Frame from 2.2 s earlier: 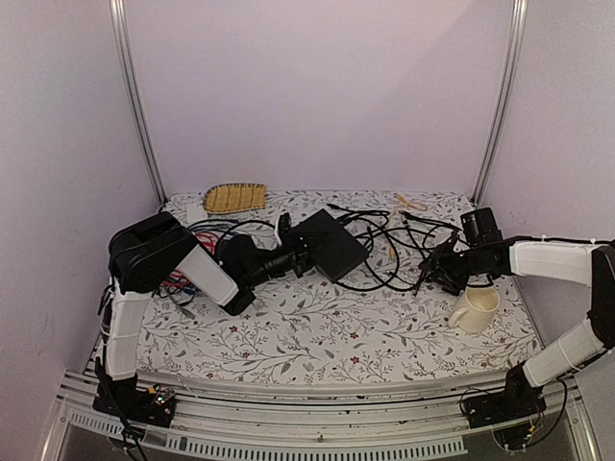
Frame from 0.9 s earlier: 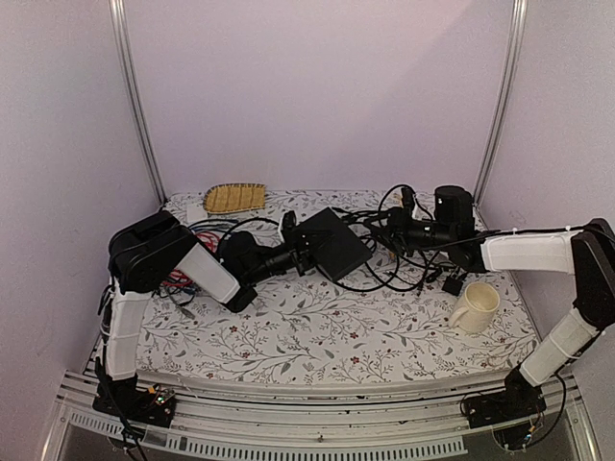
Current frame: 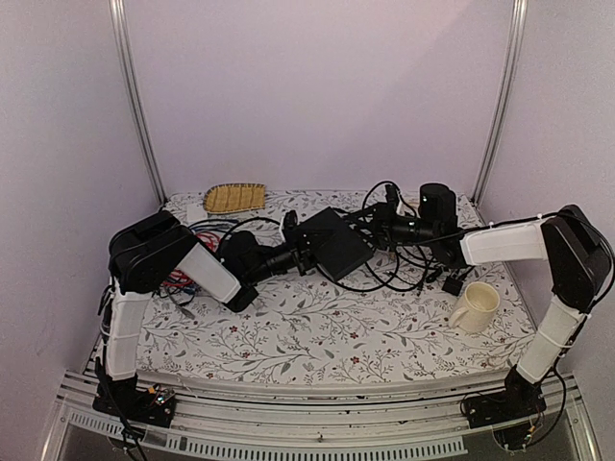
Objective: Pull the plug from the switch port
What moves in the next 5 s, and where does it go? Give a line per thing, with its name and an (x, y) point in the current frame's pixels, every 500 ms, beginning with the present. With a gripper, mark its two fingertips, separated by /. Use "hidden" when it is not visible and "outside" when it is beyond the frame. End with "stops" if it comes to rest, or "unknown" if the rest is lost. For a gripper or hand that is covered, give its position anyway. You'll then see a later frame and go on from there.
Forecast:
black network switch: (334, 244) (334, 244) (334, 244) (334, 244) (334, 242) (334, 244) (335, 253) (334, 254) (325, 246) stops
black ethernet cable: (385, 234) (385, 234) (385, 234) (385, 234) (385, 234) (386, 235) (386, 240) (389, 240) (396, 236) (401, 237) (407, 239)
robot's left gripper: (335, 240)/(333, 233) (335, 240)/(334, 233) (335, 239)/(334, 233) (335, 240)/(334, 233) (335, 237)/(333, 231) (334, 237)/(332, 230) (334, 250)/(332, 244) (335, 251)/(334, 245) (324, 240)/(323, 233) (319, 244)/(318, 237) (320, 245)/(319, 238)
robot's right gripper: (349, 217)/(354, 229) (346, 216)/(350, 226) (346, 217)/(349, 224) (347, 220)/(348, 223) (346, 217)/(347, 219) (347, 215)/(348, 218) (351, 230)/(352, 232) (353, 230)/(354, 233) (371, 211)/(372, 214) (396, 197)/(397, 199) (406, 220)/(409, 229)

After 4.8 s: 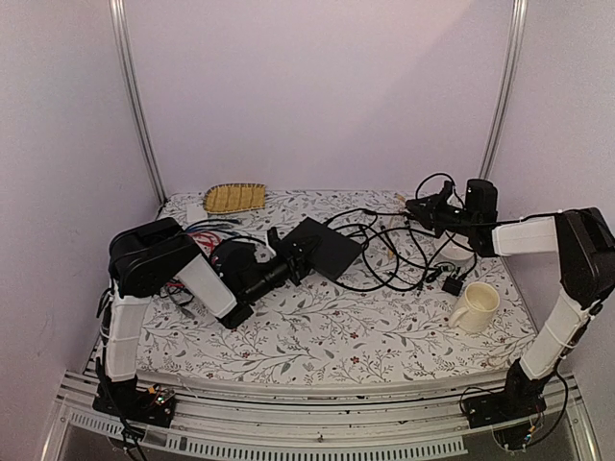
black network switch: (322, 249) (324, 248) (325, 245) (326, 244) (327, 245) (329, 245) (331, 243) stops
robot's left gripper: (320, 244)/(318, 238) (322, 244)/(321, 237) (324, 240)/(322, 233) (326, 239)/(325, 232) (327, 240)/(326, 234) (329, 241)/(328, 235) (331, 238)/(330, 232) stops
robot's right gripper: (408, 203)/(408, 207) (413, 244)/(418, 257) (421, 253)/(427, 269) (438, 264)/(447, 279) (434, 237)/(444, 250) (390, 222)/(397, 234) (358, 211)/(365, 223) (347, 209)/(353, 221) (342, 211)/(348, 223) stops

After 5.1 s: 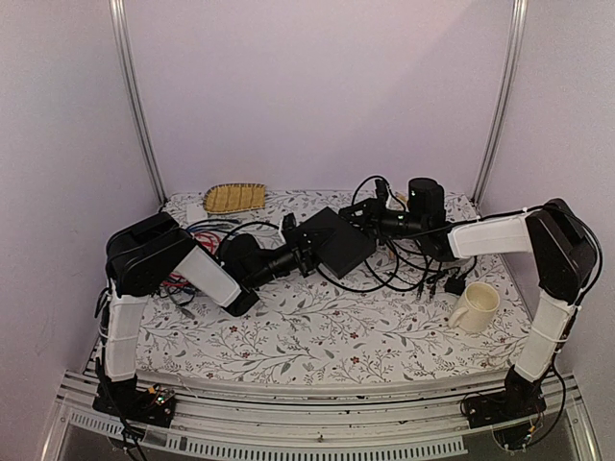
black network switch: (334, 243) (334, 243) (334, 243) (334, 243) (333, 246) (329, 251) (329, 255) (334, 260) (338, 284) (334, 291) (332, 296)
black ethernet cable: (378, 250) (378, 250) (378, 250) (378, 250) (379, 250) (384, 247) (396, 239) (398, 242) (390, 247) stops
robot's left gripper: (335, 238)/(334, 232) (335, 238)/(333, 232) (335, 239)/(333, 232) (335, 239)/(333, 232) (334, 239)/(332, 232) (328, 245)/(326, 238) (326, 249)/(325, 242) (333, 255)/(332, 248) (338, 282)/(340, 276) (332, 290)/(338, 285) (325, 293)/(335, 286)
robot's right gripper: (340, 213)/(344, 222) (340, 214)/(342, 219) (340, 214)/(341, 217) (341, 215)/(342, 217) (343, 214)/(344, 217) (357, 203)/(357, 206) (393, 188)/(393, 190) (417, 184)/(419, 195) (418, 205)/(424, 221) (423, 210)/(432, 225) (425, 214)/(437, 228)

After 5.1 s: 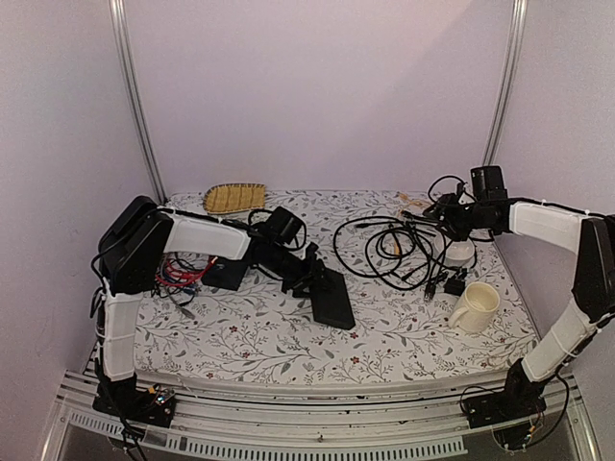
black network switch: (332, 298) (326, 299) (322, 301) (324, 302) (326, 302) (344, 302) (364, 302) (371, 304) stops
robot's left gripper: (322, 295)/(334, 287) (304, 300)/(321, 292) (294, 298)/(314, 289) (289, 298)/(292, 298) (298, 310)/(298, 310) (320, 305)/(320, 305) (337, 299)/(338, 299) (347, 291)/(348, 290) (326, 281)/(332, 280) (217, 205)/(253, 195) (181, 208)/(221, 199)
robot's right gripper: (424, 213)/(436, 227) (415, 213)/(429, 226) (410, 215)/(425, 226) (405, 214)/(420, 225) (403, 212)/(418, 222) (403, 212)/(419, 222) (405, 210)/(420, 220) (407, 212)/(422, 222) (404, 214)/(421, 220) (412, 201)/(437, 203) (418, 207)/(444, 210)

